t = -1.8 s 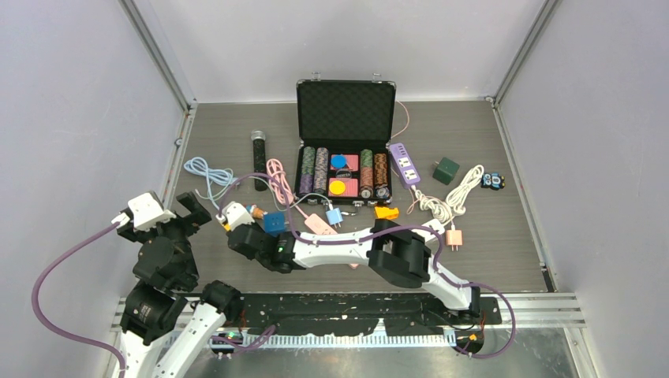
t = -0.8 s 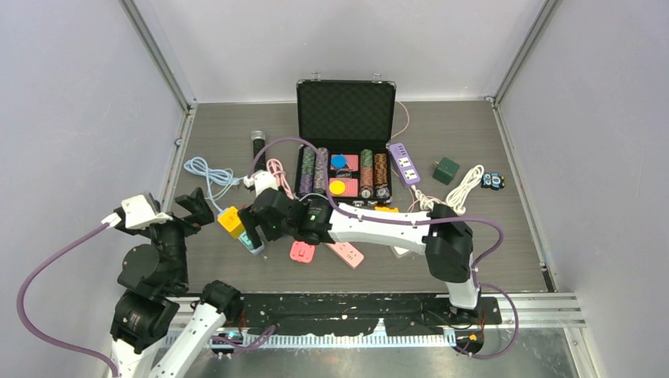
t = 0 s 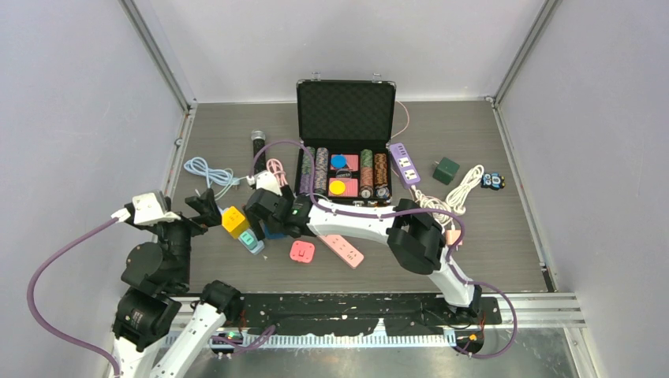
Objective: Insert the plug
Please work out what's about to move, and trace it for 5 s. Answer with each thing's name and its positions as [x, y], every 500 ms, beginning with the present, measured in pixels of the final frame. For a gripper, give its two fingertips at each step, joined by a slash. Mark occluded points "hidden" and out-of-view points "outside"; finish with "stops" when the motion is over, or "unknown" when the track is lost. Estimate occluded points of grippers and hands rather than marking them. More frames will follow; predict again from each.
blue cube plug adapter: [275, 227] [275, 227] [284, 228] [283, 213] [293, 219] [292, 217] [292, 213] [293, 212] [299, 212] [307, 212] [313, 213]
robot's left gripper: [171, 196]/[210, 187] [172, 196]/[212, 187] [185, 193]/[224, 190] [235, 196]/[267, 213] [252, 201]/[280, 215] [260, 208]/[281, 203] [272, 211]/[290, 204] [283, 212]/[291, 208] [278, 208]/[293, 208] [297, 206]/[313, 211] [310, 202]/[324, 210]
robot's right gripper: [260, 228]/[286, 214] [265, 228]/[285, 217] [275, 226]/[296, 215] [278, 215]/[293, 204] [289, 220]/[302, 207] [284, 221]/[299, 202] [280, 220]/[296, 200] [281, 221]/[296, 200] [300, 235]/[319, 209] [345, 218]/[370, 213] [363, 227]/[387, 225]

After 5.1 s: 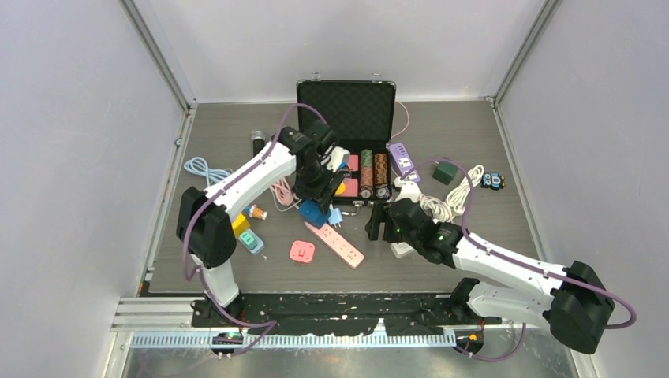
blue cube plug adapter: [314, 213] [324, 224] [324, 224] [323, 224] [323, 225] [324, 226] stops
robot's left gripper: [311, 204]/[325, 212] [321, 216]/[335, 225] [321, 215]/[336, 224] [320, 216]/[334, 225] [321, 217]/[335, 227] [323, 217]/[335, 228] [324, 218]/[336, 230] [323, 222]/[337, 233] [320, 218]/[339, 231] [314, 217]/[335, 231] [315, 227]/[331, 237]

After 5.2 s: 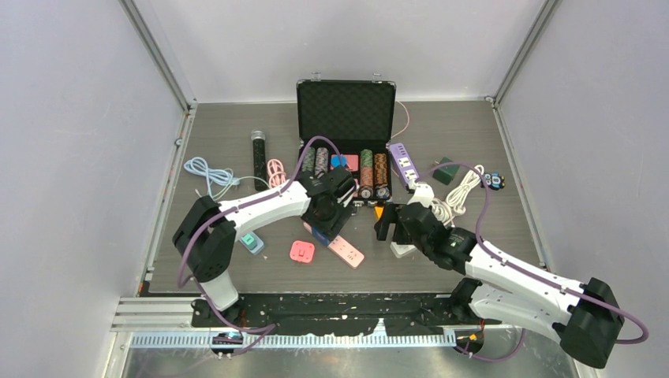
blue cube plug adapter: [324, 231] [323, 231] [314, 227] [306, 227] [303, 227] [301, 225] stops
pink square plug adapter: [302, 252] [302, 252] [302, 252] [301, 253] [300, 254] [299, 254] hidden hidden hidden [289, 262] [301, 255]
pink power strip: [334, 241] [334, 241] [324, 237] [316, 236] [311, 236] [310, 235] stops
black microphone: [259, 161] [259, 161] [254, 161] [247, 161] stops
coiled pink cord: [278, 182] [277, 182] [269, 179] [264, 178] stops
robot's left gripper: [315, 227]/[330, 238] [313, 229]/[328, 239] [303, 224]/[319, 233] [289, 225]/[308, 235] [276, 219]/[305, 232] [254, 201]/[287, 208] [238, 202]/[272, 205] [237, 205]/[272, 208] [235, 207]/[270, 210] [227, 206]/[263, 207] [233, 206]/[268, 208]
robot's right gripper: [376, 226]/[403, 227] [374, 228]/[401, 228] [373, 228]/[399, 229] [365, 232]/[391, 229] [351, 225]/[374, 219] [320, 259]/[339, 240] [298, 270]/[313, 251] [292, 273]/[313, 252] [287, 270]/[306, 247] [281, 267]/[298, 250] [294, 262]/[311, 243]

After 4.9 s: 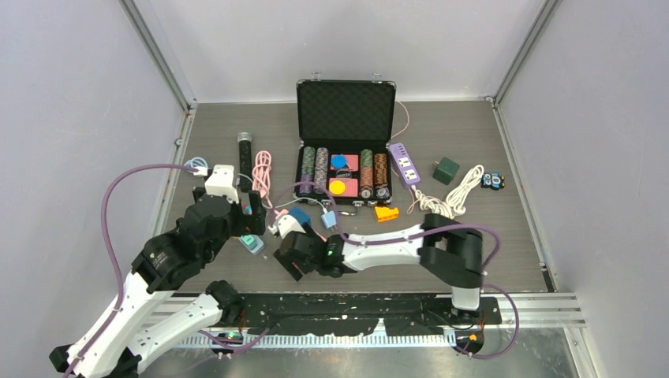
pink square plug adapter: [298, 260] [314, 234] [319, 227] [321, 226] [319, 234] [314, 247] [313, 247] [323, 225] [328, 218] [326, 221] [321, 225]
robot's left gripper: [230, 206]/[266, 209] [272, 200]/[300, 208] [301, 215]/[320, 222] [320, 219]/[322, 220] [317, 231]/[318, 234] [312, 253]/[312, 256] [314, 241]/[313, 263] [329, 229]/[331, 235] [328, 218]/[334, 237] [314, 205]/[321, 223] [320, 218]/[321, 220]
robot's right gripper: [292, 265]/[309, 247] [306, 244]/[324, 225] [311, 237]/[328, 213] [310, 240]/[330, 210] [327, 253]/[338, 215] [319, 259]/[321, 244] [317, 251]/[318, 243] [332, 226]/[334, 219] [335, 222]/[336, 216] [332, 223]/[333, 218] [327, 231]/[328, 225]

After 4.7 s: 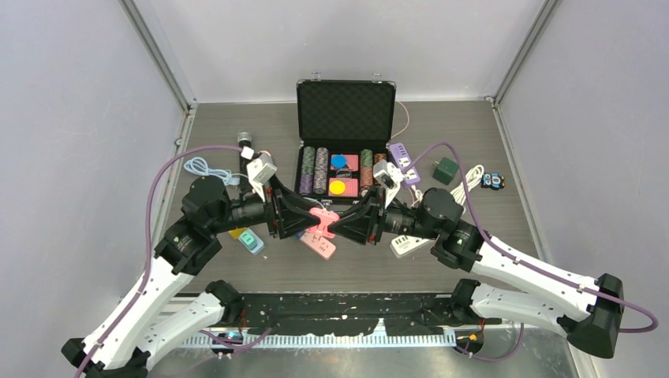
pink square plug adapter: [323, 221] [320, 227] [318, 233] [317, 236] [316, 235] [316, 236] [316, 235] [318, 231] [319, 230] [318, 238] [318, 239]
robot's left gripper: [315, 206]/[320, 217] [322, 221]/[322, 223] [320, 227]/[321, 229] [319, 229]/[319, 231] [319, 228]/[319, 230] [319, 229]/[319, 232] [318, 229]/[319, 232] [313, 213]/[322, 238] [264, 190]/[293, 201] [252, 192]/[283, 198] [253, 192]/[284, 198]
robot's right gripper: [329, 227]/[330, 221] [320, 236]/[323, 219] [316, 246]/[317, 230] [314, 250]/[315, 234] [313, 250]/[315, 232] [313, 246]/[314, 233] [314, 247]/[314, 237] [314, 240]/[315, 235] [316, 237]/[320, 233] [320, 241]/[324, 237] [321, 245]/[325, 240]

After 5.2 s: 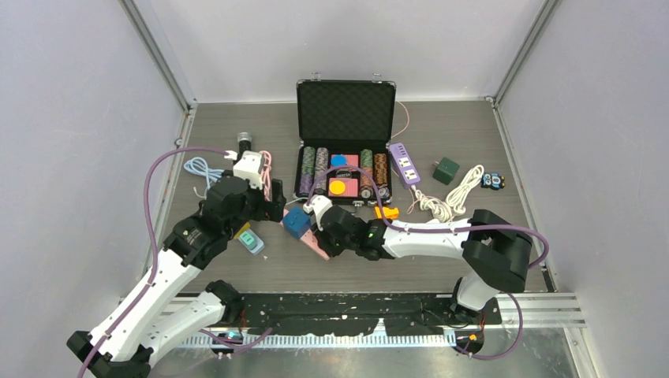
white power strip: [418, 238] [418, 238] [418, 238] [418, 238] [418, 238] [418, 238] [416, 237] [391, 235] [369, 234] stops
coiled white cord: [451, 196] [451, 196] [451, 196] [451, 196] [451, 196] [451, 196] [451, 196] [440, 199] [431, 202] stops
purple power strip: [405, 164] [405, 164] [405, 164] [405, 164] [405, 164] [405, 164] [405, 164] [402, 155] [400, 147] stops
orange toy block: [387, 213] [387, 213] [387, 213] [387, 213] [387, 213] [386, 214] [386, 215] hidden hidden [371, 212] [371, 212]
robot's left gripper: [253, 192]/[285, 199] [253, 193]/[285, 199] [254, 195]/[285, 201] [254, 192]/[286, 198] [259, 187]/[292, 195] [276, 196]/[304, 205] [277, 198]/[305, 208] [273, 198]/[301, 208] [268, 198]/[298, 209] stops
robot's right gripper: [320, 245]/[324, 241] [318, 248]/[322, 244] [319, 250]/[323, 245] [311, 256]/[328, 241] [315, 220]/[340, 209] [390, 219]/[420, 228] [398, 232]/[425, 248] [391, 237]/[406, 248] [350, 231]/[367, 245] [355, 192]/[384, 206] [429, 165]/[455, 178]

